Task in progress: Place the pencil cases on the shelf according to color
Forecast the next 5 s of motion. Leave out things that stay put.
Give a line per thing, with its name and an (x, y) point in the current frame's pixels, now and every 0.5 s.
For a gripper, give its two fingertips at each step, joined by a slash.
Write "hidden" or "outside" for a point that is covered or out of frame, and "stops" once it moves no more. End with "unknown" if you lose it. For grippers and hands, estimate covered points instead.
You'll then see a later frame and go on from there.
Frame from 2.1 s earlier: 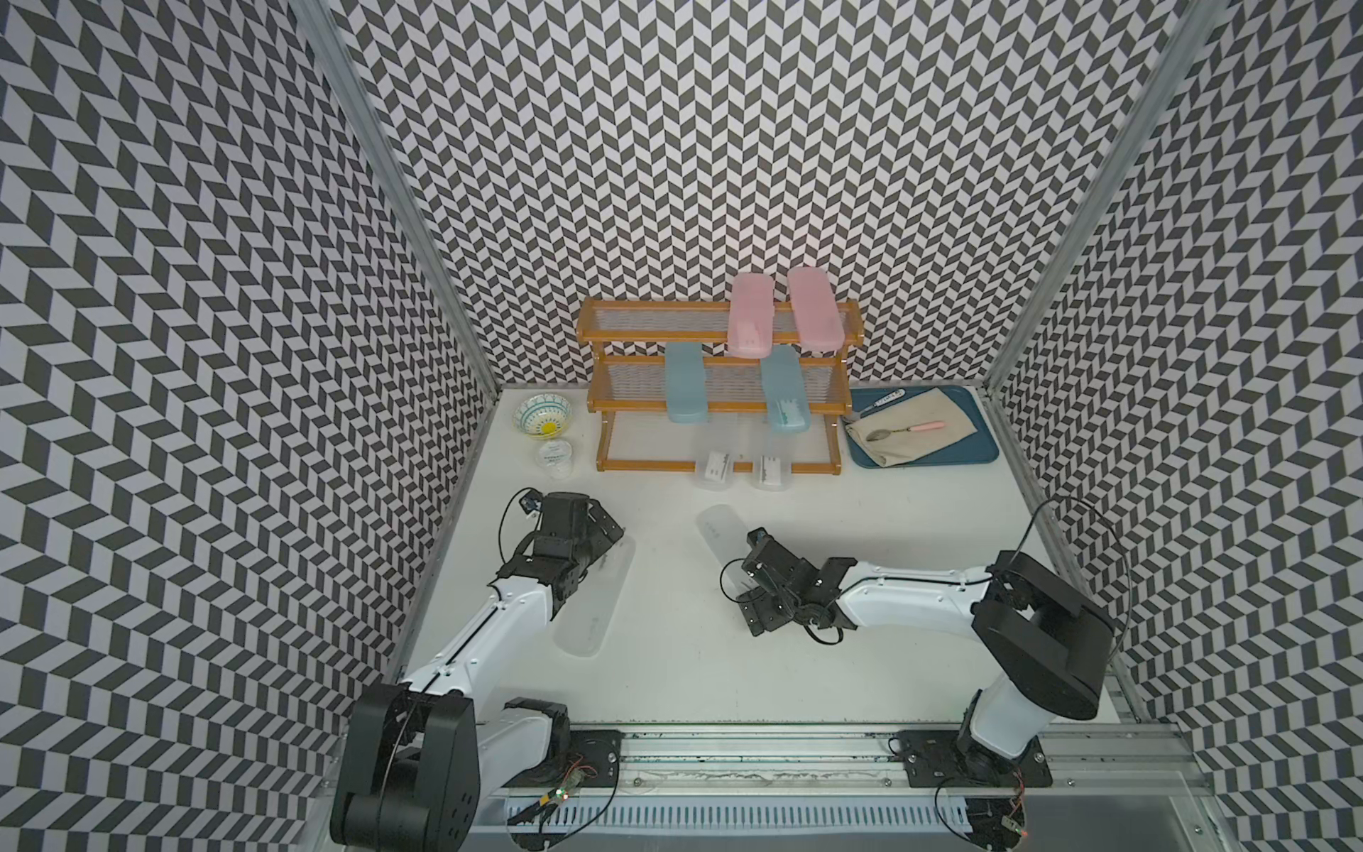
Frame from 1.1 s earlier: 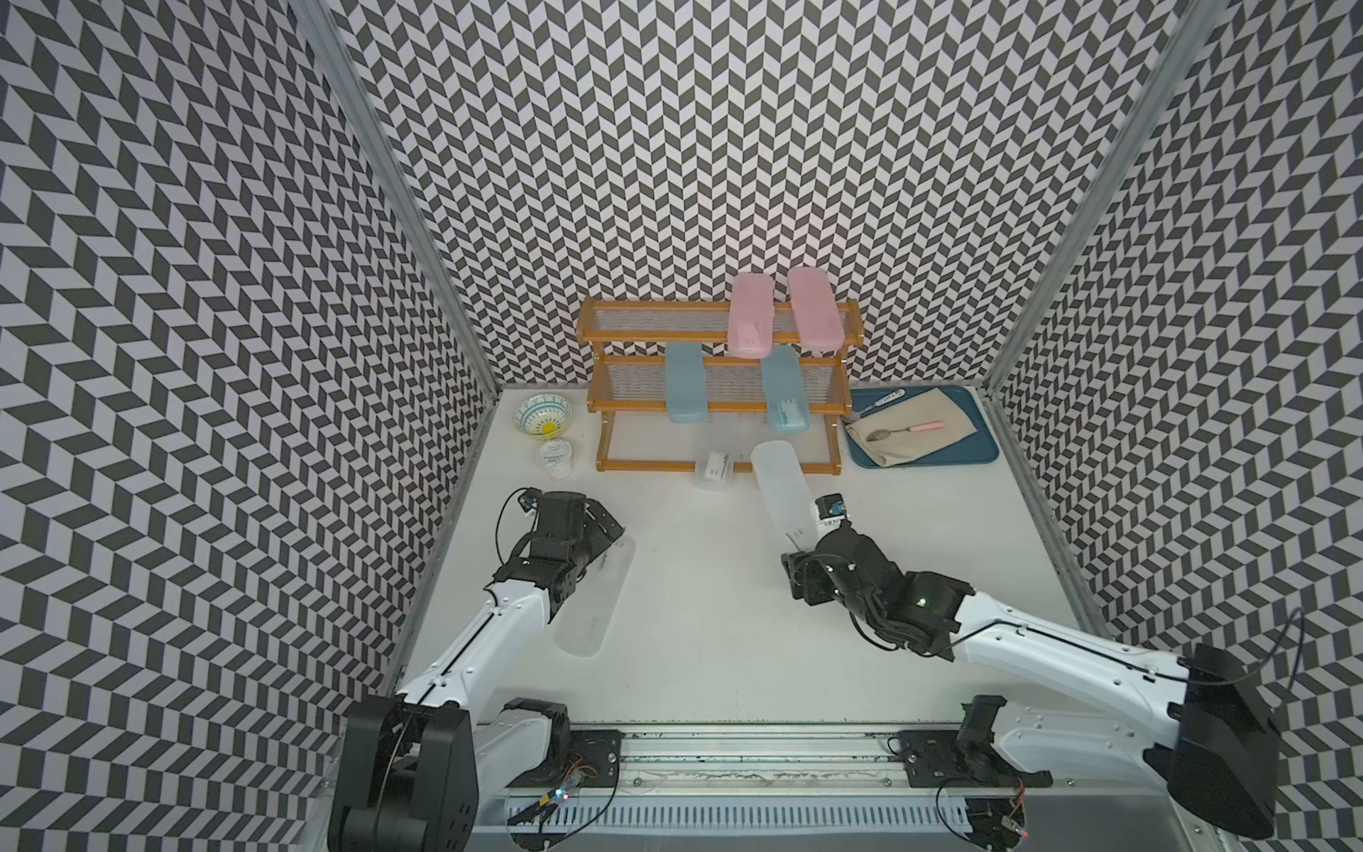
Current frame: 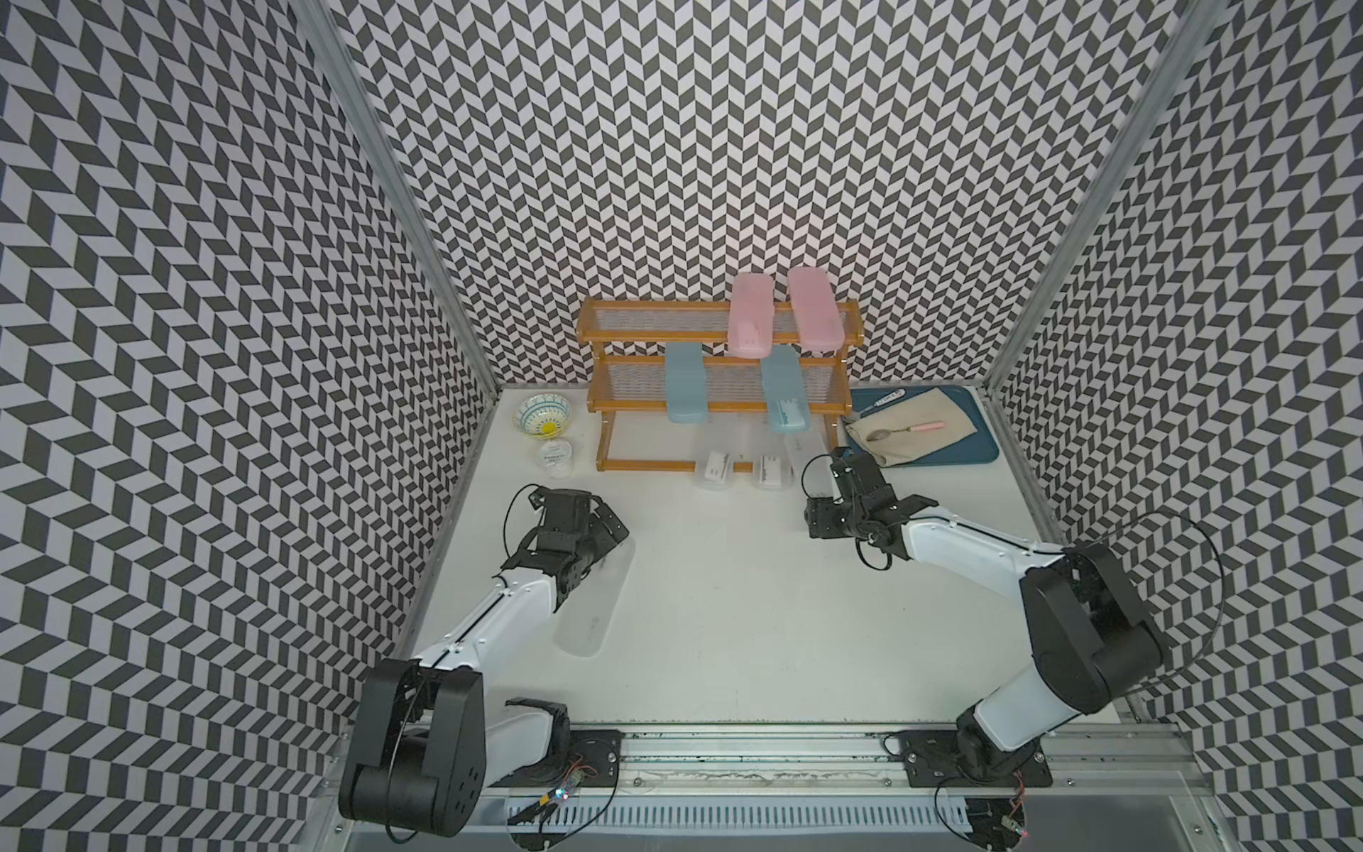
clear pencil case: (594, 594) (594, 594) (594, 594) (594, 594) (594, 594) (594, 594) (594, 594) (613, 589) (660, 577) stops
robot's left gripper: (573, 554)/(614, 520) (574, 551)/(616, 519) (574, 549)/(616, 517) (574, 550)/(615, 518) (577, 550)/(618, 519) (578, 550)/(620, 520) (559, 554)/(602, 520) (580, 590)/(625, 558) (637, 559)/(687, 539) (627, 572)/(682, 566) (627, 597)/(682, 595)
robot's right gripper: (809, 513)/(846, 511) (809, 489)/(845, 489) (799, 481)/(834, 483) (788, 476)/(821, 480) (801, 474)/(836, 478) (792, 465)/(836, 472) (801, 473)/(847, 482) (807, 519)/(851, 525) (811, 525)/(856, 527) (818, 552)/(863, 552) (816, 562)/(861, 561)

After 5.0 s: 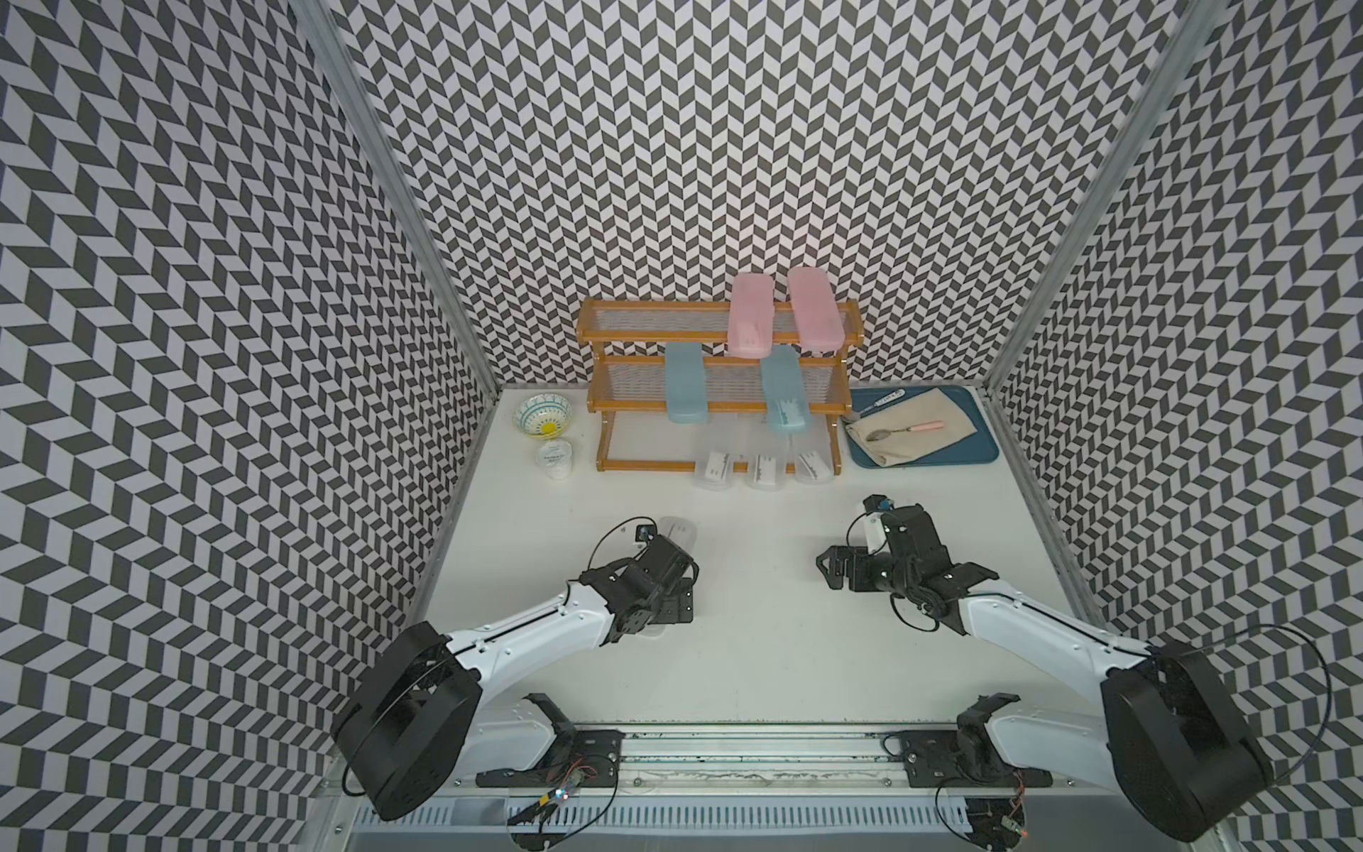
clear pencil case: (664, 575) (664, 575) (664, 575) (666, 570) (667, 555) (670, 498) (667, 449) (664, 438) stops
robot's left gripper: (628, 598)/(683, 597) (624, 597)/(679, 595) (625, 593)/(679, 591) (630, 608)/(684, 608) (645, 603)/(686, 603) (640, 535)/(681, 530) (636, 486)/(674, 484) (639, 473)/(675, 471) (632, 467)/(678, 464) (614, 478)/(664, 471) (649, 522)/(679, 518)

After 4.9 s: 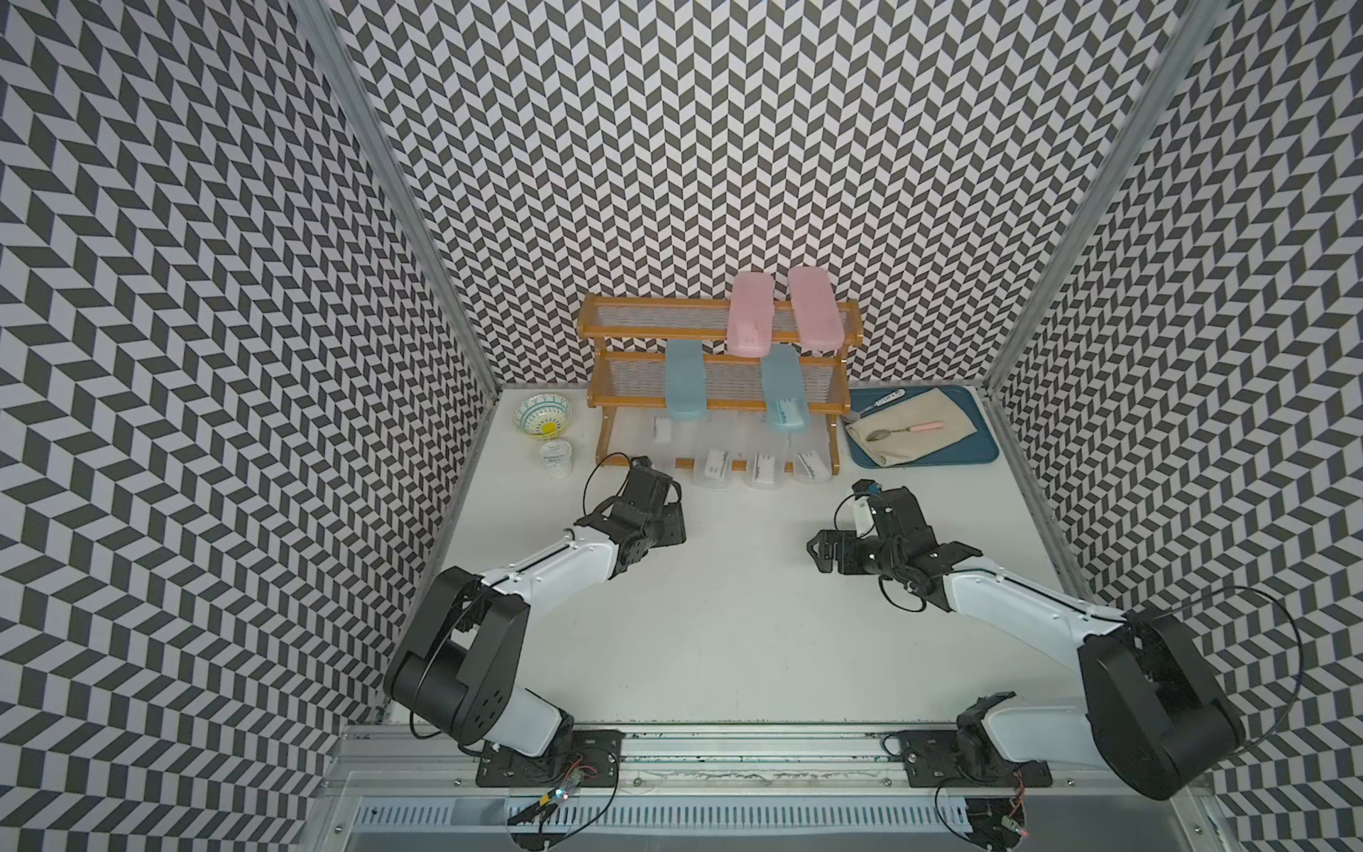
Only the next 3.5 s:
robot's left gripper: (646, 522)/(678, 518) (650, 513)/(678, 509) (648, 488)/(679, 484) (626, 495)/(676, 488) (572, 473)/(627, 458) (529, 483)/(581, 466) (539, 491)/(594, 484) (549, 483)/(602, 481)
robot's right gripper: (807, 547)/(852, 547) (810, 550)/(855, 550) (813, 550)/(859, 549) (835, 518)/(887, 524) (901, 464)/(957, 477) (910, 482)/(965, 493) stops

